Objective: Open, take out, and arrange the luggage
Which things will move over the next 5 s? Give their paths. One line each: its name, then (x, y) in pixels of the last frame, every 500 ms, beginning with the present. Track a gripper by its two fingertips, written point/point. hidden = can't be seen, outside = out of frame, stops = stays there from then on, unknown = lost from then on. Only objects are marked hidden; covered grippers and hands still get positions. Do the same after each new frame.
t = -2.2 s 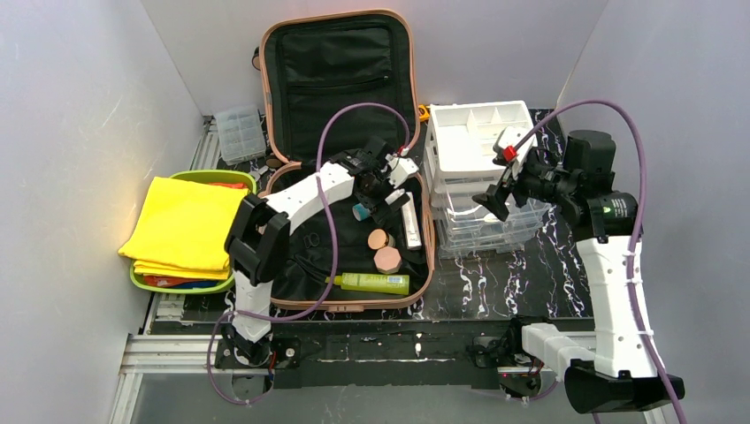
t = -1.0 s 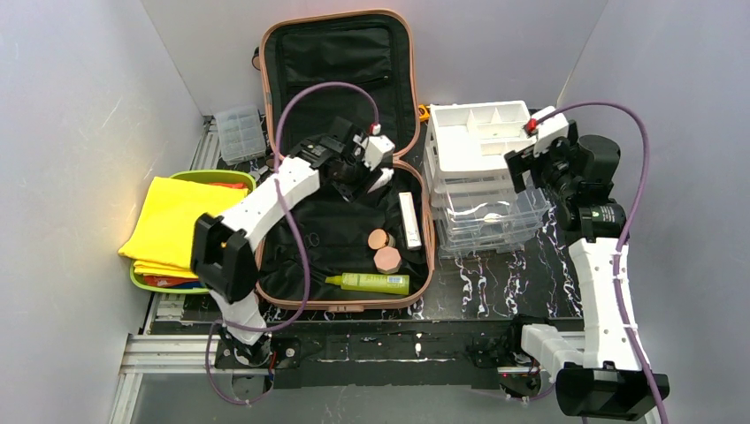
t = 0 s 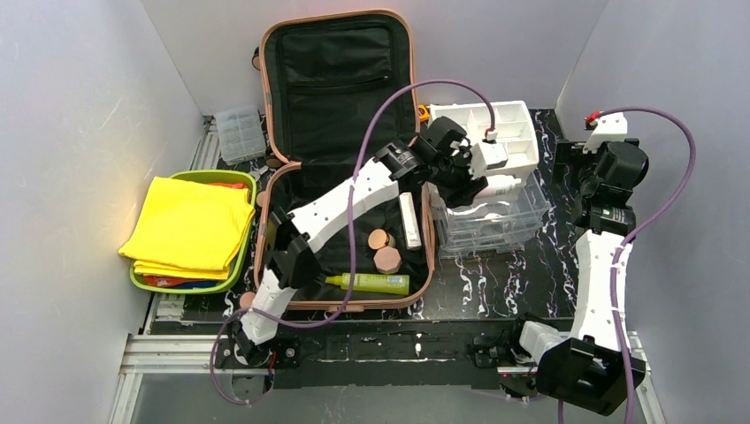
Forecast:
white bottle with teal cap: (490, 187) (490, 203) stops
long white box: (410, 220) (410, 220) (410, 220) (410, 220) (410, 220) (410, 220) (408, 218) (401, 209) (394, 201) (416, 190) (450, 177)
robot's left gripper: (466, 186)/(471, 201) (475, 193)/(481, 209) (481, 177)/(493, 210) (476, 153)/(496, 187) (382, 161)/(415, 180) (375, 196)/(406, 192) (389, 206)/(415, 197) (395, 209)/(416, 201) (404, 208)/(409, 206) (388, 153)/(393, 152) (450, 119)/(455, 122)
robot's right gripper: (565, 161)/(609, 162) (561, 162)/(605, 162) (559, 163)/(602, 162) (559, 162)/(602, 162) (555, 165)/(598, 165) (554, 167)/(596, 167) stops

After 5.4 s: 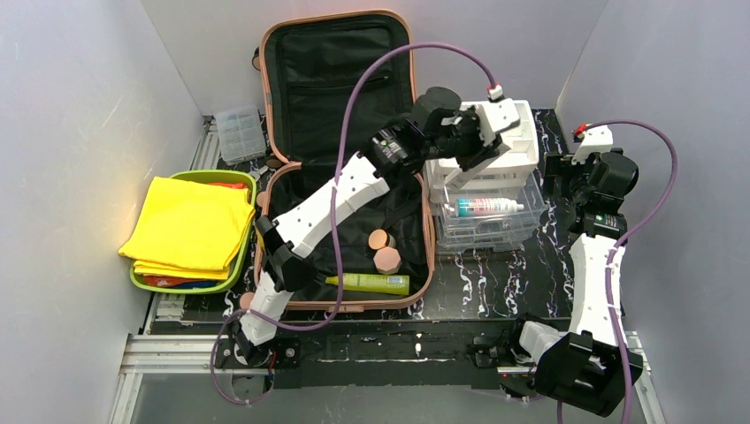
white bottle with teal cap: (490, 206) (490, 206) (490, 206) (490, 206) (490, 206) (490, 206) (490, 206) (490, 206) (482, 207) (480, 205) (480, 192)
long white box: (477, 167) (484, 181) (489, 190) (490, 189) (490, 187) (490, 187) (490, 187) (490, 187) (487, 188) (484, 188) hidden
clear upper drawer: (492, 205) (492, 205) (492, 205) (492, 205) (492, 205) (492, 205) (492, 205) (492, 205) (485, 204) (482, 201) (483, 186)
robot's left gripper: (496, 143)/(499, 151) (503, 158)/(504, 166) (509, 159)/(510, 184) (495, 137)/(505, 177) (390, 79)/(425, 102) (404, 118)/(436, 127) (410, 117)/(439, 115) (427, 127)/(449, 126) (442, 131)/(448, 131) stops
robot's right gripper: (552, 173)/(593, 171) (551, 173)/(593, 171) (550, 173)/(591, 171) (539, 175)/(578, 167) (494, 209)/(511, 175) (490, 231)/(500, 195) (492, 232)/(501, 197) (493, 232)/(502, 197) (496, 228)/(505, 194) (498, 218)/(510, 187) (497, 201)/(517, 173)

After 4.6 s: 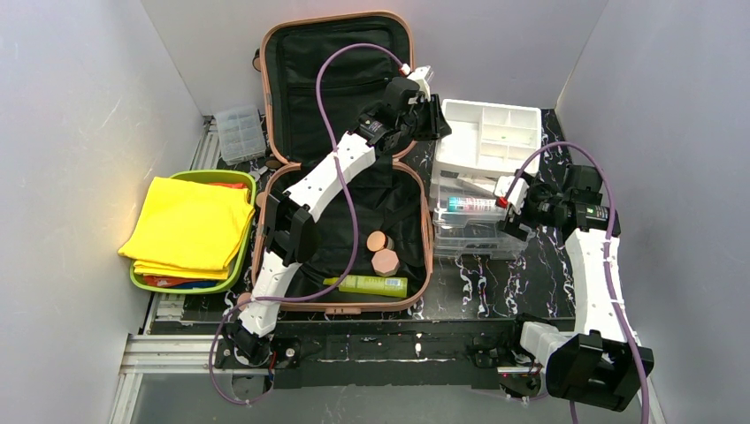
white bottle with teal cap: (479, 205) (480, 190) (480, 189) (480, 188) hidden hidden hidden hidden hidden hidden hidden
clear upper drawer: (482, 200) (483, 184) (483, 182) (484, 181) (485, 172) (486, 163) (491, 160) stops
robot's left gripper: (444, 132)/(451, 131) (446, 132)/(453, 132) (445, 131)/(452, 131) (447, 140)/(457, 139) (447, 141)/(457, 140) (447, 141)/(457, 140) (445, 148)/(461, 147) (438, 158)/(466, 159) (391, 130)/(420, 129) (353, 173)/(381, 179) (348, 177)/(375, 185)
robot's right gripper: (496, 221)/(507, 189) (498, 203)/(517, 174) (499, 192)/(521, 169) (486, 194)/(502, 175) (476, 214)/(483, 205) (478, 191)/(489, 184) (482, 184)/(496, 176) (483, 183)/(502, 170) (473, 220)/(483, 196) (478, 250)/(483, 224) (471, 227)/(480, 205)

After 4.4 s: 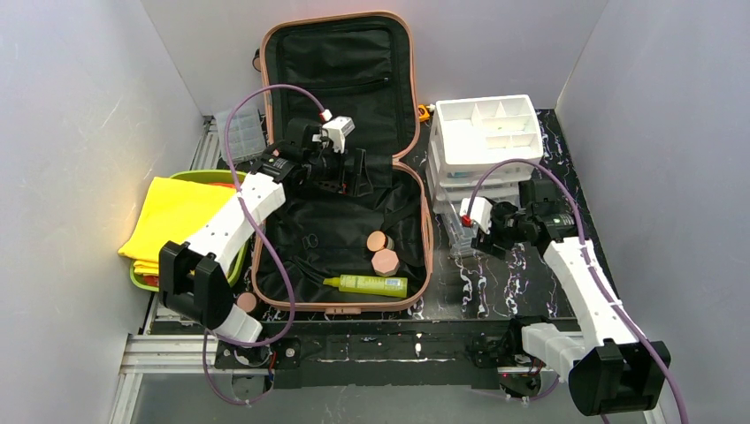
round peach compact: (377, 241) (377, 241) (377, 241) (378, 241) (379, 235) (391, 219) (427, 177) hidden hidden hidden (470, 202)
robot's left gripper: (345, 181)/(373, 189) (349, 178)/(376, 186) (354, 199)/(378, 207) (362, 227)/(385, 243) (372, 236)/(385, 245) (382, 205)/(395, 214) (434, 173)/(448, 184) (462, 184)/(476, 196) (465, 199)/(479, 211) (460, 188)/(486, 210) (378, 149)/(408, 172)
robot's right gripper: (477, 246)/(483, 221) (469, 226)/(479, 204) (459, 232)/(472, 202) (461, 230)/(473, 196) (466, 233)/(479, 199) (484, 200)/(510, 173) (531, 176)/(569, 163) (546, 176)/(586, 167) (546, 175)/(586, 166) (523, 181)/(560, 166) (464, 197)/(480, 163)

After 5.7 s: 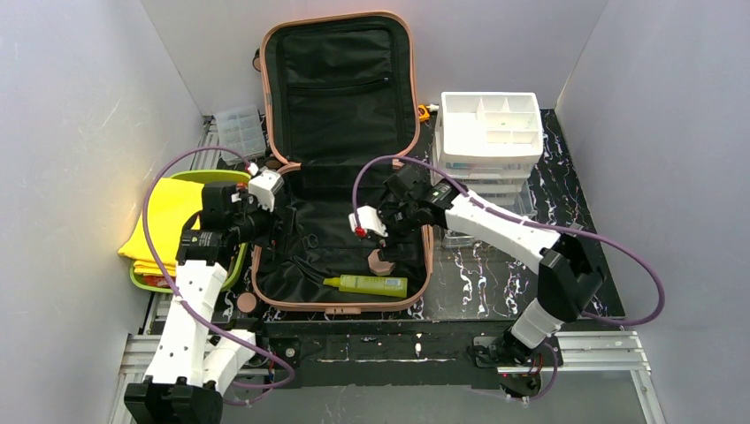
pink octagonal jar: (381, 261) (378, 257) (376, 252) (407, 205) hidden hidden hidden hidden hidden hidden (510, 200)
robot's left gripper: (270, 223)/(301, 235) (268, 231)/(297, 239) (269, 232)/(297, 239) (269, 232)/(297, 239) (269, 232)/(297, 239) (271, 233)/(298, 240) (271, 234)/(298, 240) (268, 199)/(295, 205) (326, 106)/(354, 114) (412, 89)/(434, 94) (432, 88)/(452, 97)
robot's right gripper: (388, 261)/(380, 229) (387, 275)/(376, 245) (384, 269)/(377, 246) (394, 218)/(396, 192) (474, 185)/(490, 164) (497, 197)/(516, 181) (502, 201)/(523, 187) (499, 202)/(523, 185) (499, 197)/(523, 174) (487, 231)/(497, 199) (479, 241)/(481, 229)

